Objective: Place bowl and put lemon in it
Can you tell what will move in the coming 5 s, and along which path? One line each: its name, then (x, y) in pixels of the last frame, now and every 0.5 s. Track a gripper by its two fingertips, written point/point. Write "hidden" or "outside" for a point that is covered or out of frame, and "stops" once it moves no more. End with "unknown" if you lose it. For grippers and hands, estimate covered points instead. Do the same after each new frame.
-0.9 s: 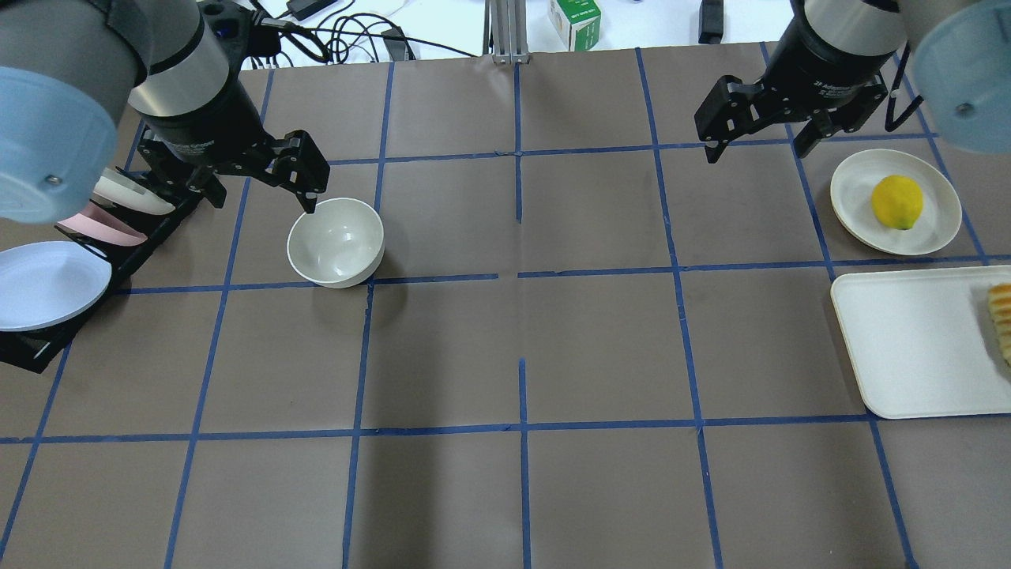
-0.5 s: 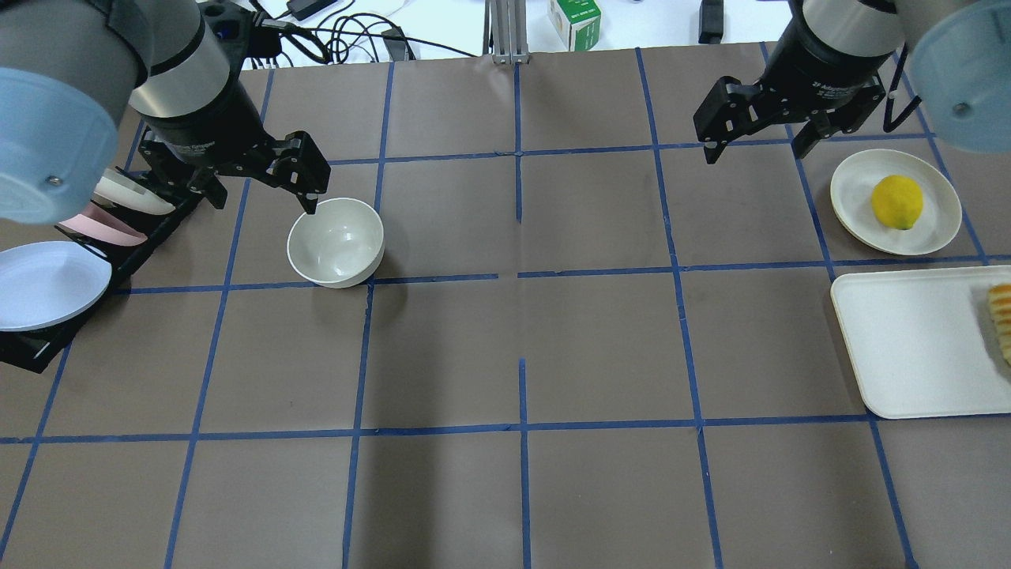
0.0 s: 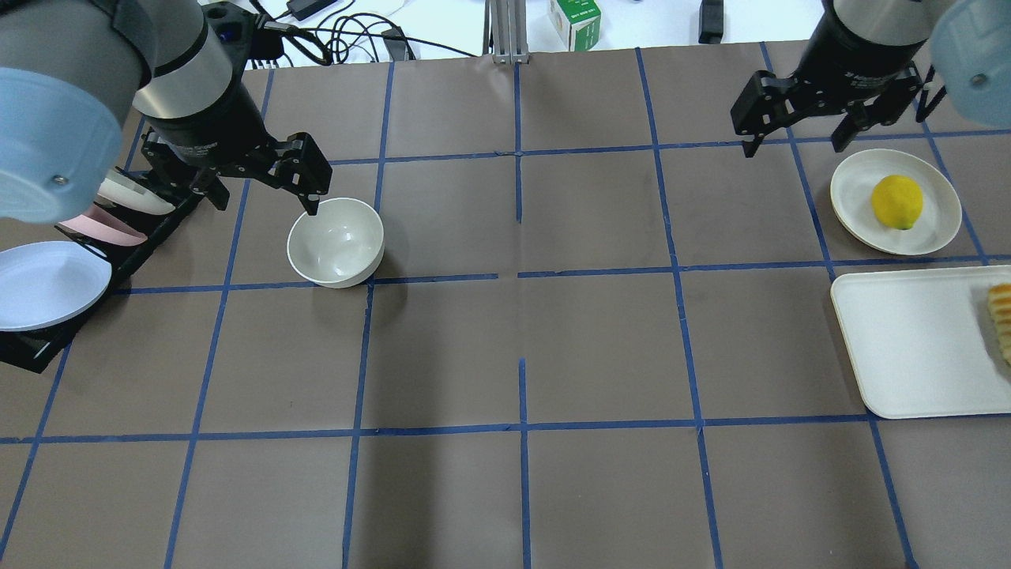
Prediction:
white bowl: (335, 242) (335, 242) (335, 242) (335, 242) (335, 242) (335, 242) (335, 242) (335, 242) (350, 223) (427, 218) (517, 237)
yellow lemon: (897, 202) (897, 202) (897, 202) (897, 202) (897, 202) (899, 199) (915, 174) (956, 162) (943, 158) (831, 154) (717, 161)
robot's left gripper: (234, 205)/(316, 209) (237, 205)/(319, 208) (214, 200)/(296, 200) (164, 198)/(241, 189) (180, 198)/(243, 187) (232, 206)/(287, 195) (266, 229)/(315, 221) (285, 243)/(321, 237) (308, 238)/(308, 238) (375, 220)/(375, 220) (471, 244)/(471, 244)
robot's right gripper: (758, 150)/(840, 146) (926, 152)/(1009, 152) (986, 161)/outside (928, 183)/(991, 182) (889, 208)/(943, 207) (885, 211)/(926, 211) (896, 189)/(930, 188) (949, 170)/(991, 169) (952, 177)/(998, 177) (807, 154)/(855, 157) (692, 168)/(741, 176)

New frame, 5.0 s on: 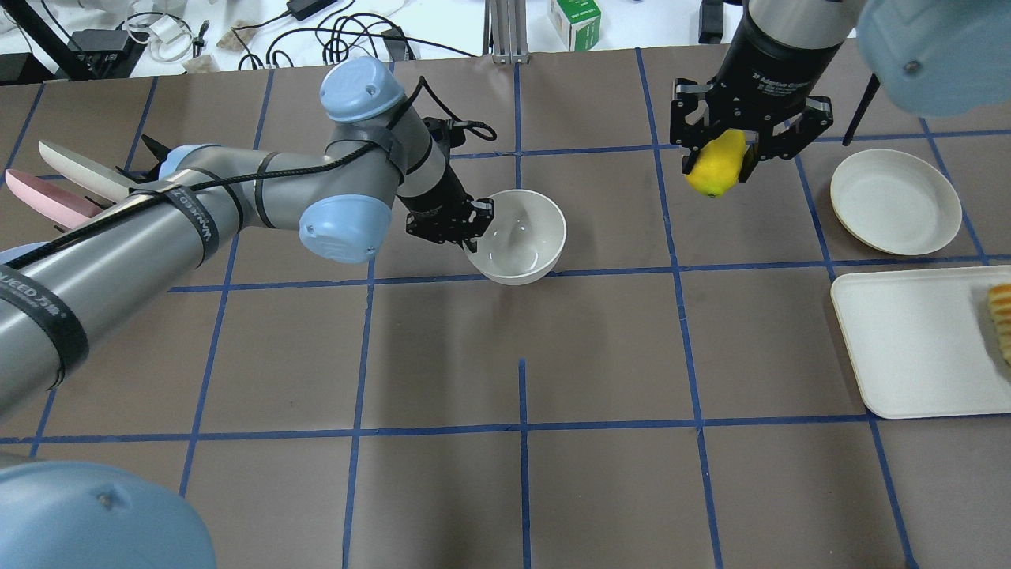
white bowl: (517, 237) (526, 250) (526, 259) stops
yellow lemon: (717, 161) (707, 164) (698, 163) (638, 167) (549, 207) (521, 251) (521, 259) (521, 267) stops
robot's left gripper: (471, 244)/(471, 244) (485, 258)/(485, 258) (478, 269)/(487, 268) (423, 236)/(476, 227) (323, 194)/(390, 185) (261, 196)/(339, 183) (245, 211)/(324, 203) (219, 212)/(298, 208) stops
robot's right gripper: (692, 168)/(741, 176) (681, 171)/(729, 177) (678, 170)/(726, 177) (608, 173)/(651, 180) (515, 221)/(551, 225) (504, 261)/(538, 263) (505, 264)/(540, 266) (513, 226)/(580, 230) (559, 205)/(641, 212) (603, 184)/(686, 188) (682, 163)/(768, 159)

